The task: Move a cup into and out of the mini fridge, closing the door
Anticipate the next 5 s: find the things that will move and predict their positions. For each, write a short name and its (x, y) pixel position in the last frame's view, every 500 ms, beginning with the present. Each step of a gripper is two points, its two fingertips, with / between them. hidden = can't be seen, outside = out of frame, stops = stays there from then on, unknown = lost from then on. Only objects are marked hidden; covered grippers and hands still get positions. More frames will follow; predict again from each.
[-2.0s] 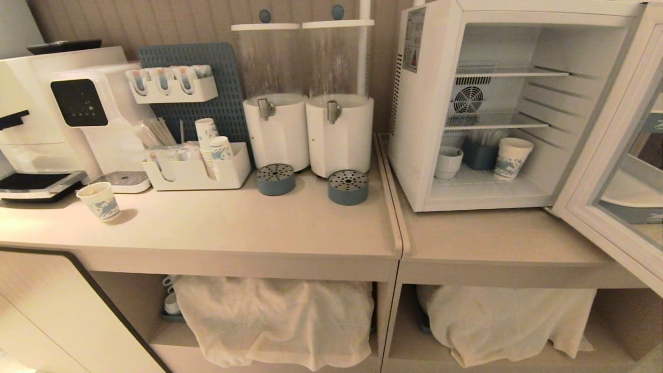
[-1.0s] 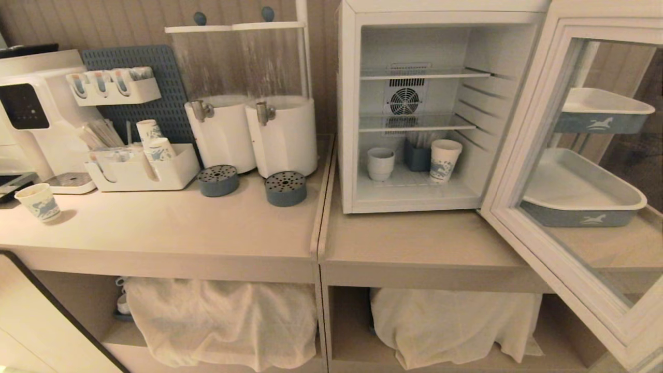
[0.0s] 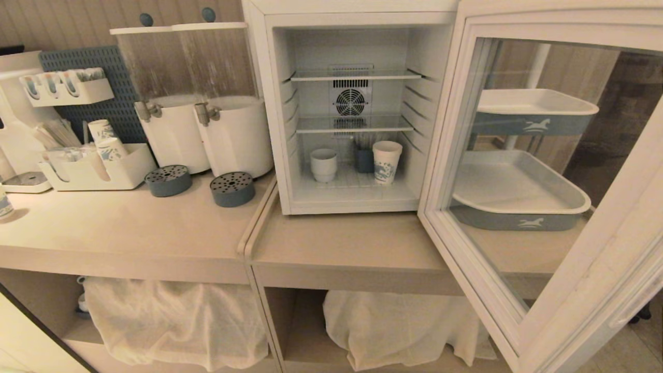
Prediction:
glass mini fridge door: (543, 170) (541, 170) (541, 170) (542, 170) (540, 170) (496, 169) (395, 141) (361, 120) stops
robot's right gripper: outside outside outside (611, 163)/(612, 164) (593, 176)/(592, 176) (510, 179)/(509, 179) (397, 136)/(398, 136) (363, 143)/(364, 143) (387, 158)/(388, 158) (587, 135)/(589, 135) outside

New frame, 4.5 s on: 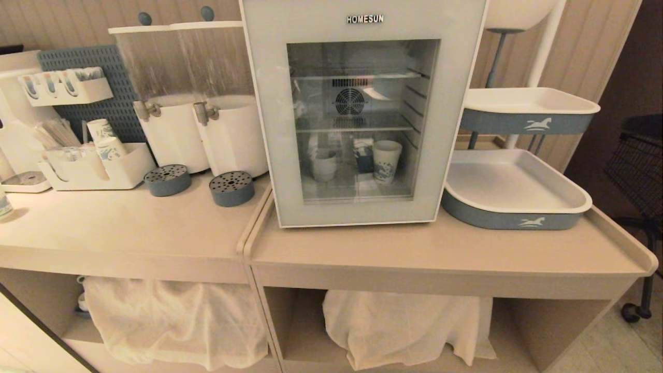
glass mini fridge door: (362, 117) (362, 117) (362, 117) (362, 117) (362, 117) (362, 117) (362, 118) (365, 125) stops
robot's right gripper: (612, 139)/(614, 140) outside outside outside outside outside stops

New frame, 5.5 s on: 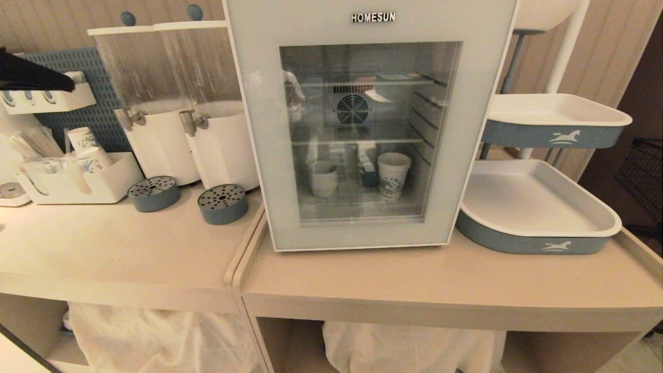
robot's left gripper: (78, 83)/(79, 82) (159, 136)/(159, 136) (206, 142)/(205, 142) (232, 126)/(232, 126) (237, 140)/(239, 136) (239, 136)/(240, 127) (244, 153)/(241, 161) (257, 160)/(255, 179) (263, 162)/(264, 184) (262, 160)/(264, 183) (256, 162)/(259, 185)

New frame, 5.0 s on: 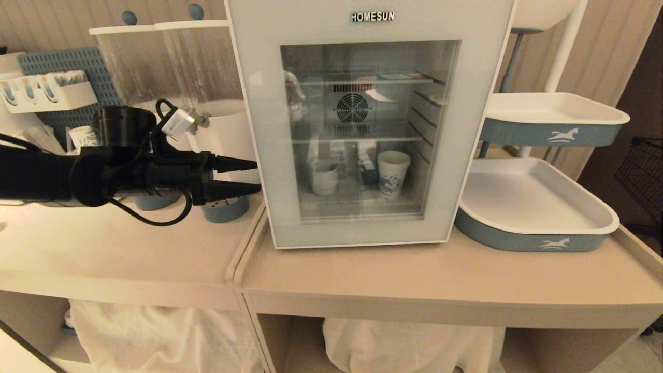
glass mini fridge door: (368, 127) (368, 127) (368, 128) (368, 128) (374, 132) (400, 140) (438, 153) (455, 164) (449, 164) stops
white mini fridge body: (359, 115) (359, 115) (359, 115) (359, 115) (363, 116) (374, 116) stops
robot's left gripper: (256, 162)/(259, 185) (257, 160)/(260, 181) (264, 158)/(266, 178) (268, 162)/(270, 180) (270, 161)/(269, 183) (297, 170)/(294, 202) (360, 210)/(374, 285) (425, 271)/outside outside (322, 247)/outside (336, 213)/(365, 305)

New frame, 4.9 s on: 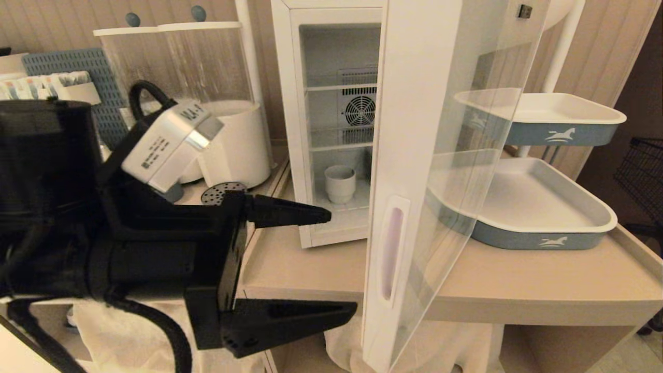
glass mini fridge door: (443, 162) (455, 166) (539, 179) (563, 181) (550, 180) (546, 179) (546, 179) (545, 179) (544, 179) (543, 178) (537, 176)
robot's left gripper: (329, 211)/(357, 306) (383, 229)/(421, 319) (486, 291)/outside (459, 334)/outside (267, 215)/(322, 273) (120, 199)/(174, 212) outside outside outside outside outside

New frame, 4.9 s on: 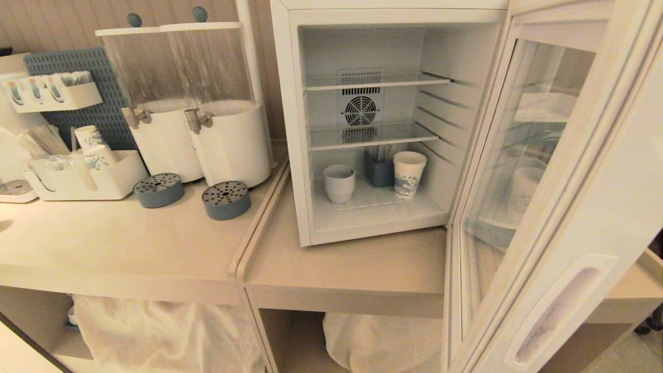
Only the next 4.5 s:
glass mini fridge door: (542, 178) (525, 171) (486, 152) (485, 147) (524, 146) (571, 145) (618, 145) (628, 145) stops
white mini fridge body: (378, 116) (376, 113) (371, 106) (373, 104) (404, 103) (442, 102) (480, 102) (489, 102) stops

